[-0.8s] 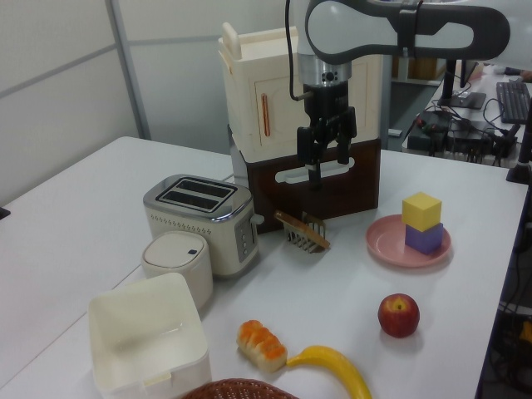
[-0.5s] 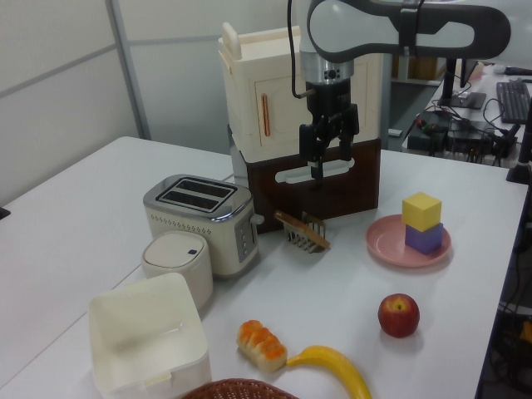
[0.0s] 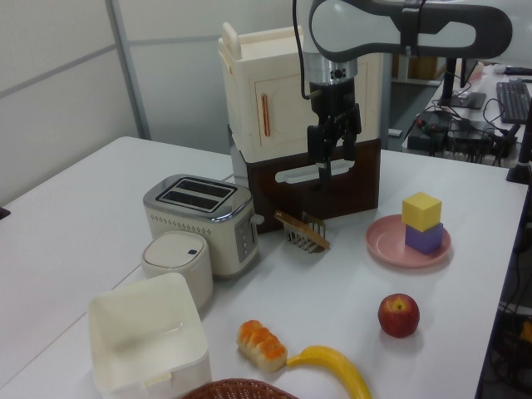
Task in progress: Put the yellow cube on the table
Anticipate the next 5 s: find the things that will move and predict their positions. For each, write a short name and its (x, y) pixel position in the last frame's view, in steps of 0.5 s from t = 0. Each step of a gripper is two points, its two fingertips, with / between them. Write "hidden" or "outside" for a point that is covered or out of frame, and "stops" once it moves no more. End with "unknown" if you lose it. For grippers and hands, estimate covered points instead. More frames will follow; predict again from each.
gripper: (349, 161)/(327, 179) (363, 155)/(336, 171) (393, 173)/(360, 186) (427, 157)/(393, 172) (436, 165)/(404, 182) (441, 167)/(409, 183) (438, 171)/(407, 188) (429, 184)/(402, 200) (432, 185)/(405, 200) (436, 186)/(409, 201) (436, 192)/(409, 207)

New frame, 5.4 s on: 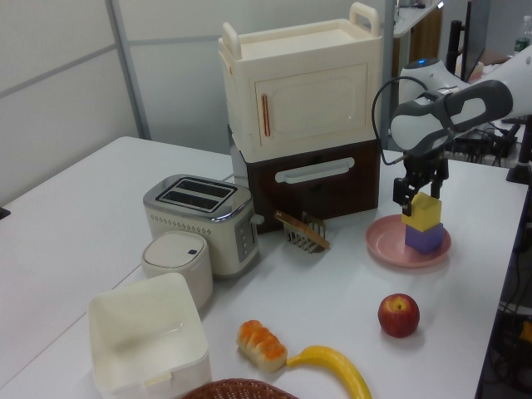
yellow cube: (421, 211) (422, 212) (412, 209) (354, 225) (307, 247) (297, 248) (288, 266) stops
gripper: (435, 198)/(409, 214) (429, 205)/(415, 215) (420, 201)/(406, 211) (362, 218)/(345, 228) (318, 240)/(298, 250) (310, 236)/(286, 248) (316, 225)/(284, 243) (348, 185)/(322, 210) (382, 157)/(358, 177) (373, 154)/(348, 172) (371, 153)/(346, 171)

